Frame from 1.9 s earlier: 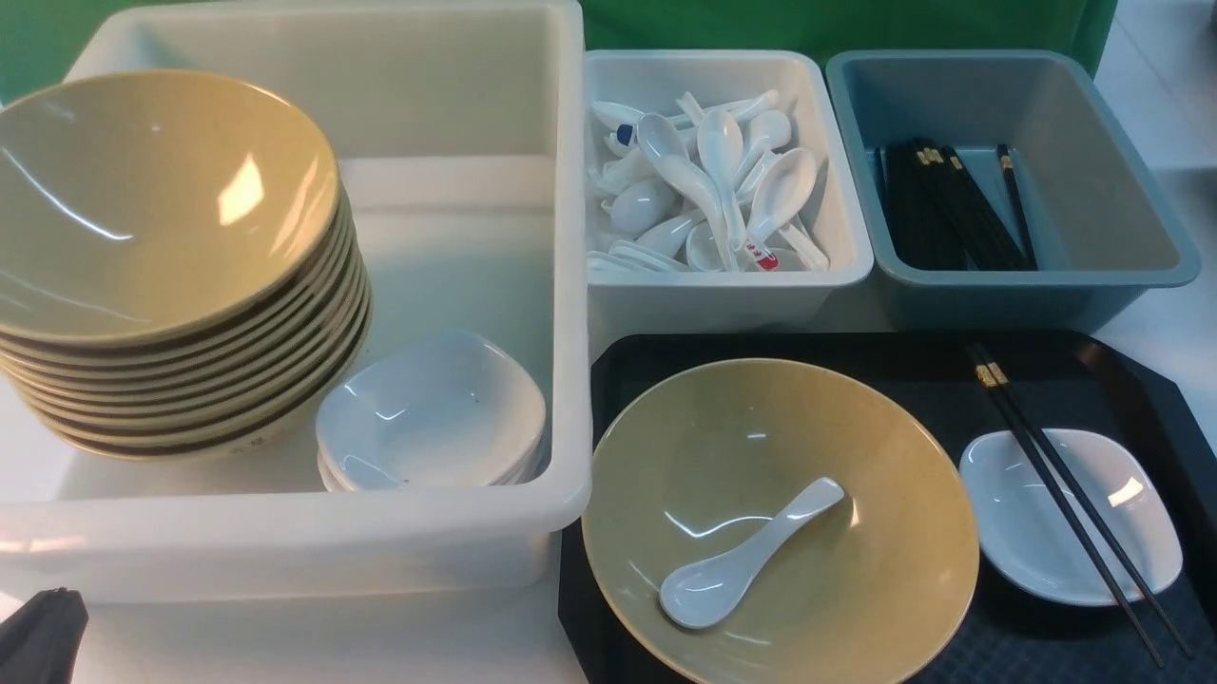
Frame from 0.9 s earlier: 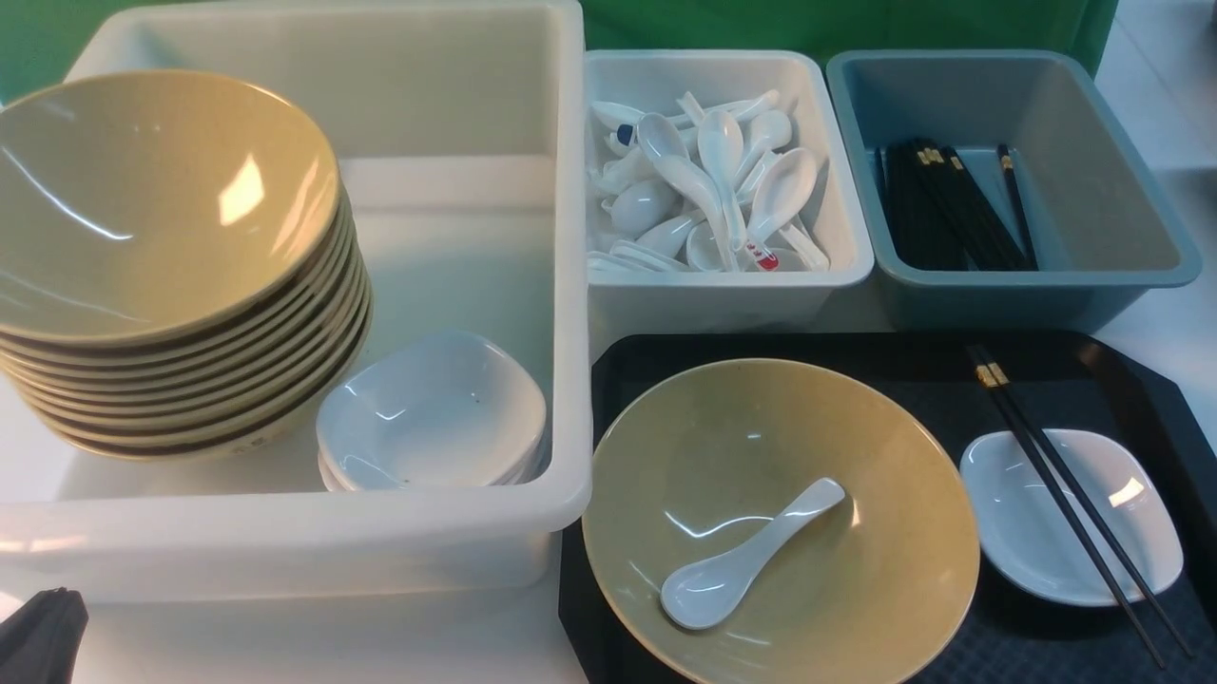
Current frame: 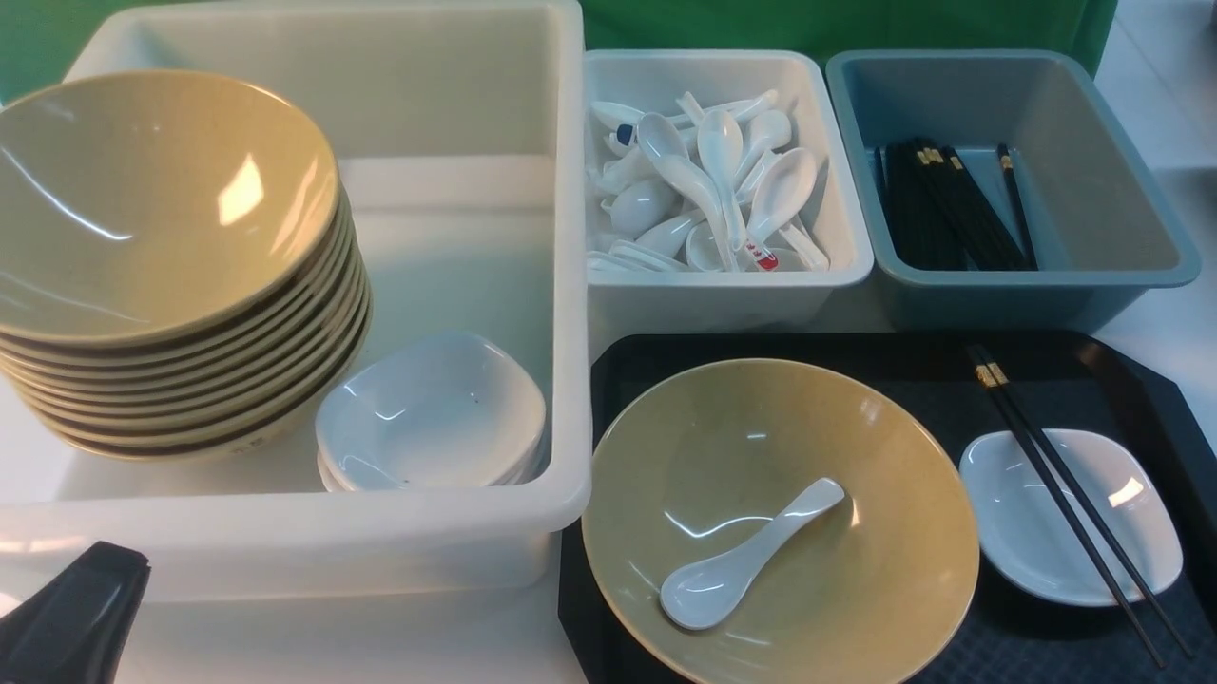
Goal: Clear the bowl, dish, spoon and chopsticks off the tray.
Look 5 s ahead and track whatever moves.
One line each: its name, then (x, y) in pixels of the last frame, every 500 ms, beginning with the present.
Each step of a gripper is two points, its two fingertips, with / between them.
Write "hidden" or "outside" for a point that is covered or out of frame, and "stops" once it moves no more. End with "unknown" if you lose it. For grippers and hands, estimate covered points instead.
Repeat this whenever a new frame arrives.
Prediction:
black chopstick with gold band: (1067, 507) (1067, 507) (1067, 507) (1067, 507) (1067, 507) (1086, 502) (1112, 230) (1067, 110) (979, 209) hidden hidden
black chopstick with gold band: (1086, 502) (1086, 502) (1086, 502) (1086, 502) (1086, 502) (1098, 497) (1119, 228) (1092, 113) (1033, 217) (1034, 217) hidden
robot's left gripper: (130, 567)/(130, 567) (66, 497)/(66, 497) (113, 381)/(113, 381) (502, 474)/(502, 474) (552, 529)/(552, 529) (541, 519)/(541, 519) (542, 506)/(542, 506) (565, 472)/(565, 472) (593, 363)/(593, 363) (395, 489)/(395, 489) (345, 657)/(345, 657)
robot's right gripper: outside outside outside (1173, 400)/(1198, 389) (1021, 470)/(1098, 438) (1038, 501)/(1056, 493) (1087, 236)/(1111, 228) (1040, 35)/(1061, 35) (976, 99)/(1037, 89) (835, 262)/(870, 206) (810, 572)/(790, 502)

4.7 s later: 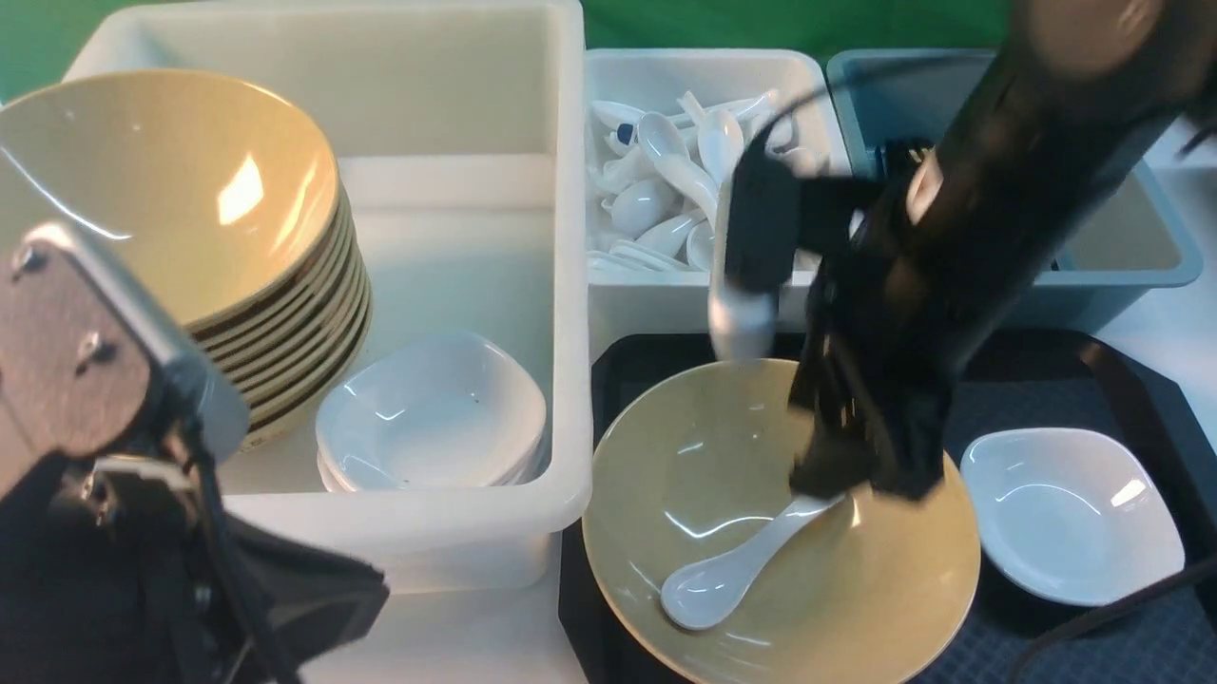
white soup spoon: (745, 559) (732, 579) (711, 414) (684, 298) (666, 236) (666, 237) (666, 237) (666, 237) (666, 237) hidden hidden
large tan bowl: (782, 523) (782, 523) (782, 523) (782, 523) (782, 523) (782, 523) (782, 524) (804, 462) (472, 241) (186, 155) (131, 198)
robot's left gripper: (368, 588)/(368, 588) (342, 660)/(342, 660) (375, 569)/(375, 569) (475, 62)/(475, 62) (556, 100)/(556, 100) (685, 253)/(712, 273) (688, 348)/(726, 394) (763, 404)/(767, 407) outside outside outside
robot's right gripper: (810, 472)/(814, 399) (809, 581)/(785, 517) (803, 437)/(798, 416) (745, 37)/(762, 25) (752, 123)/(825, 93) (993, 9)/outside outside outside (1118, 263)/(1135, 242) (468, 343)/(470, 333) (548, 398)/(549, 387)

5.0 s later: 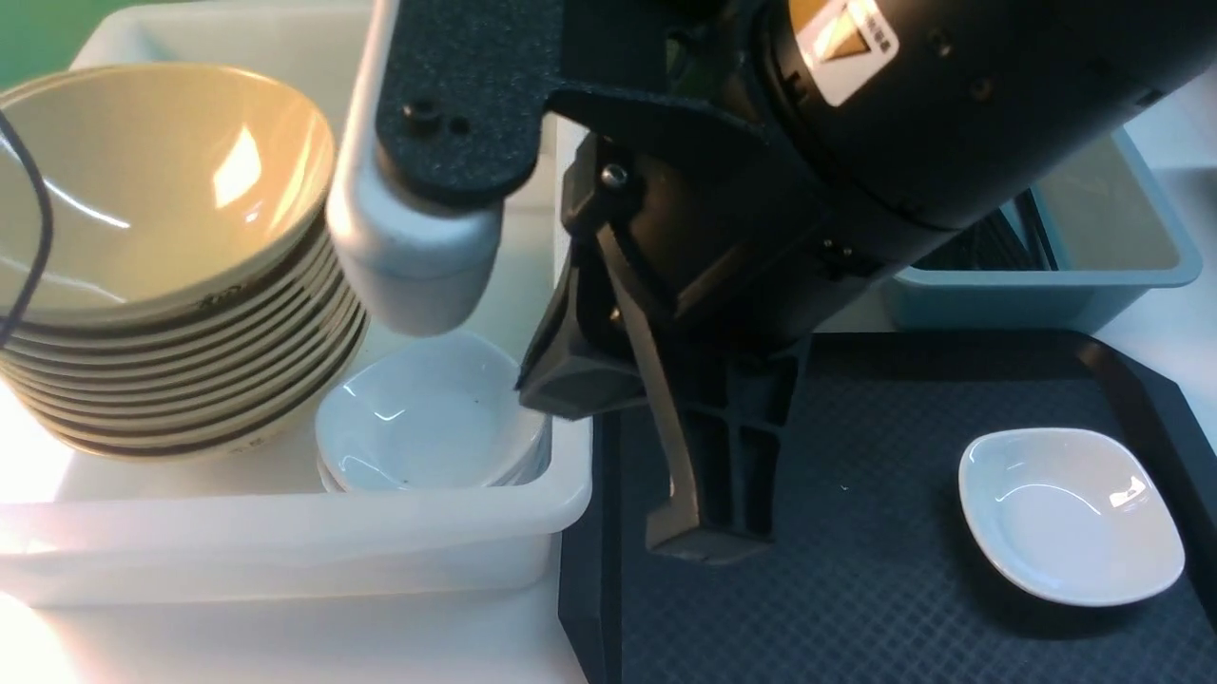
small white dish: (1071, 517) (1071, 517) (1071, 517) (1071, 517) (1046, 479) (542, 207) (405, 380) (411, 407) (430, 407) stops
robot's left gripper: outside (197, 79)/(298, 95) (853, 359)/(924, 409) (956, 471)/(1021, 511) (1007, 400)/(1009, 401) (462, 143)/(465, 144) (329, 333)/(337, 334) (235, 266)/(340, 292) (146, 461)/(153, 463) (8, 554)/(9, 554) outside
robot's right gripper: (548, 398)/(549, 387) (921, 185)/(927, 177) outside outside outside (905, 290)/(910, 278) (545, 368)/(549, 353) (650, 357)/(655, 342) (830, 293)/(838, 274) (978, 362)/(989, 340) (1013, 430)/(1025, 403)

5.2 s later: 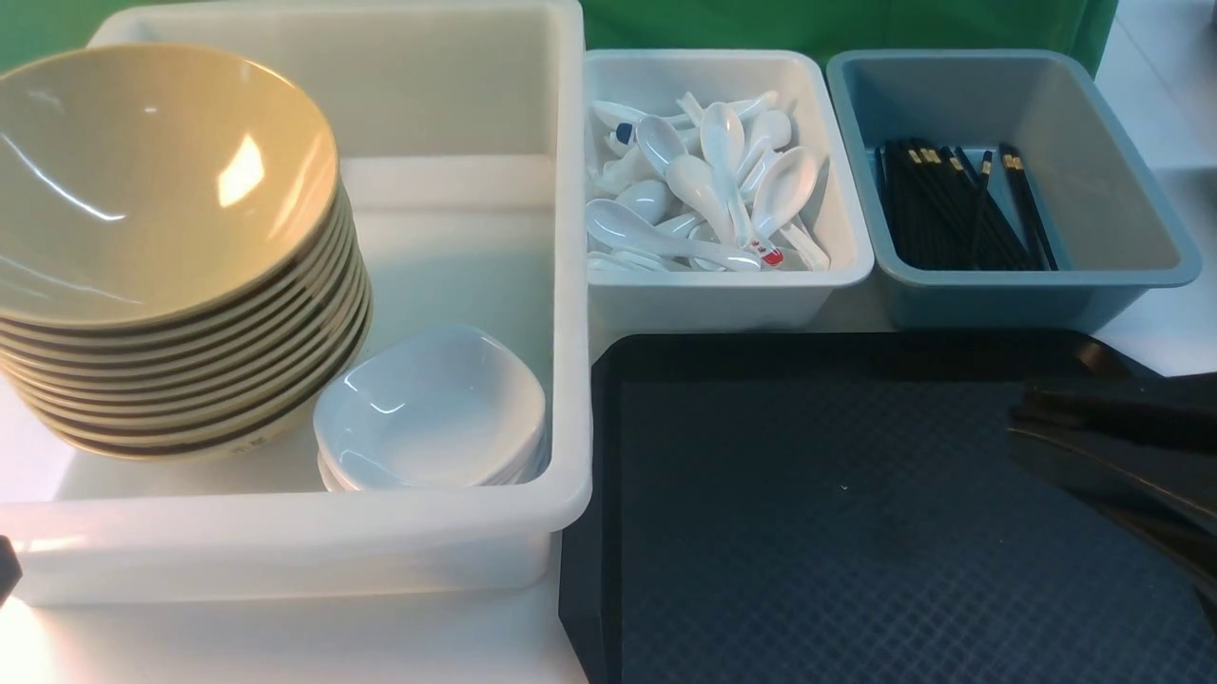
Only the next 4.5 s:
robot's left gripper: outside outside outside outside outside (37, 509)/(38, 509) (56, 616)/(57, 616) stops
robot's right gripper: (1013, 436)/(1025, 407) outside outside outside outside stops

